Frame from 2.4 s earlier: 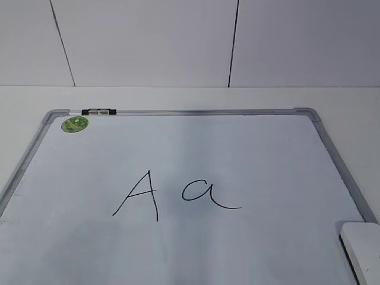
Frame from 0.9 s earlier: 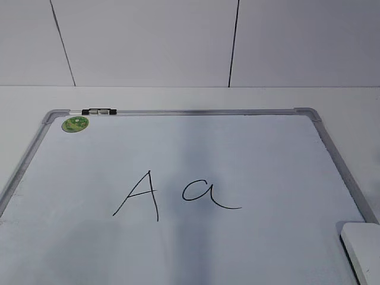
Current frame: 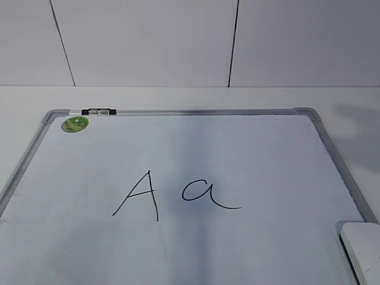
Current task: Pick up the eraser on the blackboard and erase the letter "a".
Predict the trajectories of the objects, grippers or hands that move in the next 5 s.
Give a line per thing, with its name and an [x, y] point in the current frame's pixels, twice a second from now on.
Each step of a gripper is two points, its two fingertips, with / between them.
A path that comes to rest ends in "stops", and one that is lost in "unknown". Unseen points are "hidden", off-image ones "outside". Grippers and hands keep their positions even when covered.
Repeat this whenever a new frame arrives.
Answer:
robot's right gripper: outside outside outside outside outside outside outside outside [375, 280]/outside outside outside

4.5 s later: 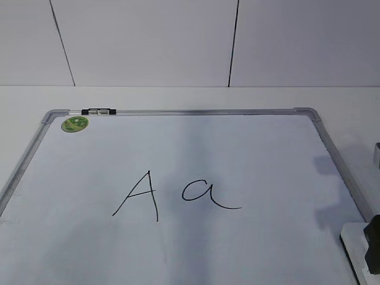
gray-framed whiteboard: [186, 206] [186, 206] [186, 206] [186, 206] [186, 206] [186, 206] [186, 206] [186, 206] [188, 207] [192, 209] [195, 208]
robot's right gripper: outside outside [374, 284]/outside [369, 281]/outside [362, 284]/outside [361, 278]/outside [362, 284]/outside [361, 283]/outside [363, 283]/outside outside outside

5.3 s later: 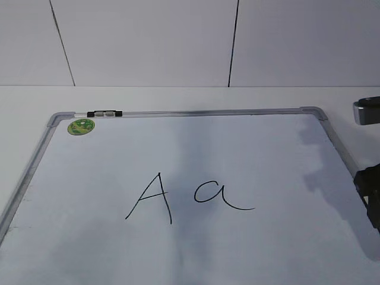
white eraser: [379, 223] [379, 224] [379, 222] [379, 220] [379, 218] [379, 216] [379, 214] [379, 214] [346, 210] [313, 206] [281, 202]
robot's left gripper: outside outside outside outside/[2, 167] [7, 182]/[26, 181] [16, 178]/[32, 177] [26, 171]/[39, 170] [30, 182]/[40, 181] [35, 182]/[36, 181] stops
robot's right gripper: outside outside outside [379, 224]/outside [378, 222]/outside [374, 219]/outside [371, 217]/outside [371, 217]/outside [370, 217]/outside [343, 217]/outside [257, 198]/[289, 184]

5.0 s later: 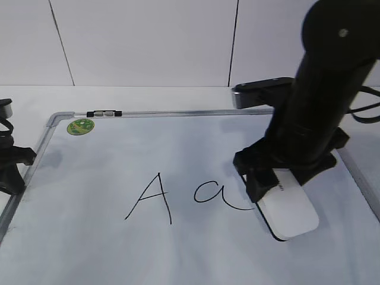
white eraser: [281, 202] [254, 208] [229, 213] [218, 209] [240, 190] [262, 188] [299, 181] [334, 177] [353, 176] [356, 177] [351, 181]
robot's right gripper: [257, 198]/[289, 184] [216, 203]/[245, 186] [210, 212]/[237, 195] [191, 211]/[218, 192] [223, 188]/[250, 174] [222, 218]/[250, 198] [265, 206]/[296, 194] [316, 177]/[353, 164] [351, 166]/outside [332, 178]/[368, 172] [329, 180]/[364, 173]

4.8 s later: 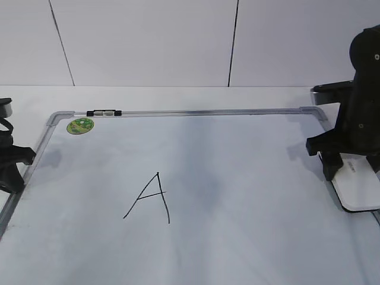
white eraser: [353, 179] [348, 186] stops
robot's left gripper: [32, 180]/[34, 180] [32, 180]/[34, 180] [32, 180]/[34, 180] [32, 180]/[34, 180] [27, 179]/[33, 180] [4, 146]/[28, 147] outside outside outside outside outside
robot's right gripper: [331, 178]/[366, 171] [328, 186]/[362, 179] [328, 187]/[364, 179] [326, 175]/[362, 168] [347, 137]/outside [337, 140]/[378, 133] [351, 119]/outside outside outside outside outside

